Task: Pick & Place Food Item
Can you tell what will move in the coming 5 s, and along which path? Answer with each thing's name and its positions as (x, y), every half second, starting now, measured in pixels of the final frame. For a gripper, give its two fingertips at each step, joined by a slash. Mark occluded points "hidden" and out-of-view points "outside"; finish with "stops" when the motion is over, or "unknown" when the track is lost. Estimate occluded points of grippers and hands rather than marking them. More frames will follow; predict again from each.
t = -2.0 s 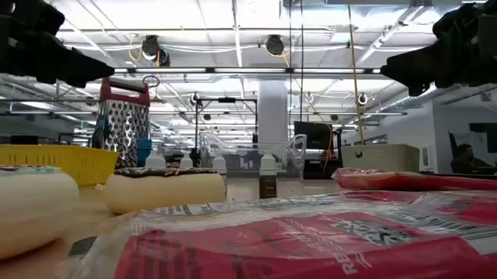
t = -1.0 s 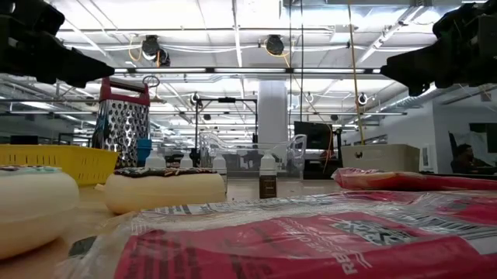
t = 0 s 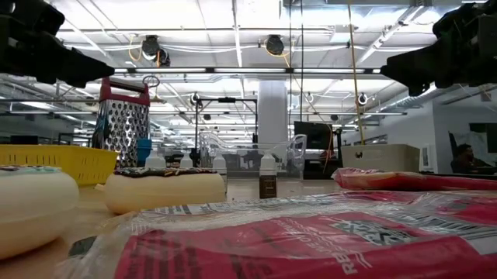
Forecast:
robot's left gripper: (114, 70)/(106, 65) (114, 70)/(106, 65) (114, 70)/(106, 65) (114, 70)/(106, 65) (113, 43)/(105, 33) (112, 26)/(103, 9) outside (76, 0)/outside outside outside outside

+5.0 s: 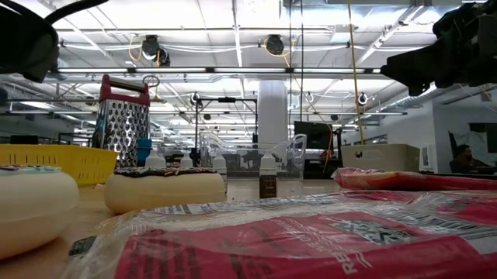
blue-frosted donut: hidden hidden (34, 41) (61, 83) (71, 111) (68, 130) (69, 143) hidden hidden hidden hidden
robot's left gripper: outside outside (58, 59)/(64, 51) (74, 78)/(84, 78) (48, 127)/(59, 130) (47, 140)/(59, 144) (42, 140)/(61, 146) (36, 139)/(66, 148) (98, 93)/(118, 90) (142, 77)/(154, 59) (153, 92)/(153, 50)

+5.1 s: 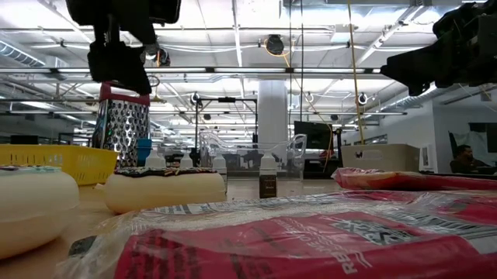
mint-frosted donut: (19, 211) (19, 211) (20, 210) (21, 210) (23, 210) (23, 206) (24, 197) (24, 190) (21, 192) (14, 74) (43, 10)
robot's left gripper: (151, 90)/(155, 41) outside (31, 107)/outside (35, 219)/outside (42, 218)/outside (81, 204)/outside (75, 204)/outside (67, 199)/(19, 196) (32, 209)/outside (18, 111)/outside (81, 15)/outside

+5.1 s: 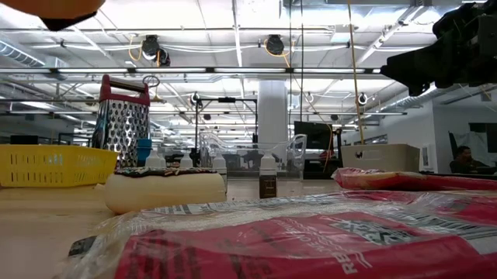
mint-frosted donut: (51, 1) (57, 41) (63, 81) (68, 116) (63, 131) (53, 145) (49, 152) stops
robot's left gripper: (82, 9)/outside (78, 58)/(83, 47) (62, 83)/(73, 82) (53, 114)/(66, 115) (46, 126)/(58, 131) (40, 136)/(51, 144) (39, 142)/(49, 151) (48, 148)/(62, 163) (23, 141)/(37, 158) (30, 132)/(46, 146) (37, 126)/(57, 137)

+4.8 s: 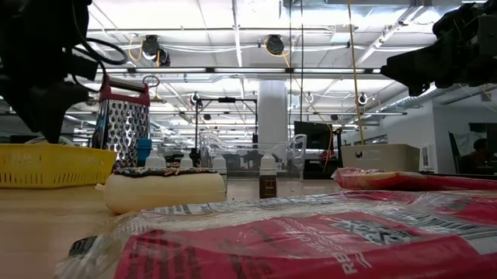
robot's left gripper: (31, 129)/(48, 141) (43, 126)/(66, 135) (47, 138)/(70, 146) (72, 116)/(93, 119) (161, 21)/outside outside (189, 102)/(188, 73) (186, 169)/(187, 169) (184, 183)/(182, 187) (182, 189)/(180, 195) (180, 191)/(178, 196)

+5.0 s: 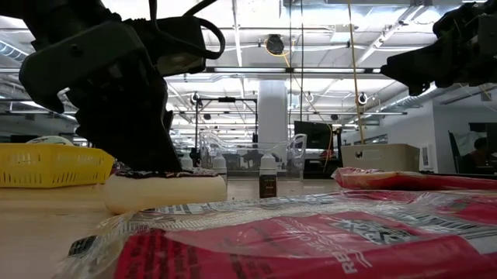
mint-frosted donut: (50, 151) (50, 151) (50, 151) (50, 151) (50, 151) (50, 151) hidden hidden hidden hidden (17, 151)
chocolate-frosted donut: (165, 193) (164, 188) (159, 163) (147, 108) (118, 96) (89, 84) (65, 102) (43, 128) (32, 141) (38, 133) (46, 133)
yellow plastic basket: (50, 165) (50, 165) (50, 165) (50, 165) (50, 165) (50, 165) (45, 165) (40, 165) stops
robot's left gripper: (180, 191)/(178, 196) (179, 191)/(178, 194) (183, 166)/(181, 164) (169, 97)/(167, 83) (109, 76)/(118, 69) (82, 81)/(91, 82) (56, 102)/(66, 108) (3, 125)/(17, 136) (2, 131)/(16, 143) (14, 113)/(40, 132) (25, 105)/(50, 117)

